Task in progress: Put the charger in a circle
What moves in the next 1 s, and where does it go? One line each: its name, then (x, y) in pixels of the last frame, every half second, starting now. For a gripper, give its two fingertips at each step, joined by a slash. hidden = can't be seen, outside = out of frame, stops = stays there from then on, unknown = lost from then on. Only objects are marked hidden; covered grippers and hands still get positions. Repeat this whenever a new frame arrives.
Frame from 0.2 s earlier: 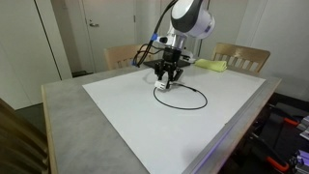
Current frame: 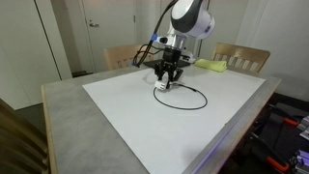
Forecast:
white charger: (161, 85) (162, 89) (168, 93)
gripper: (159, 85)/(167, 89) (157, 89)/(167, 91) (161, 92)/(170, 93)

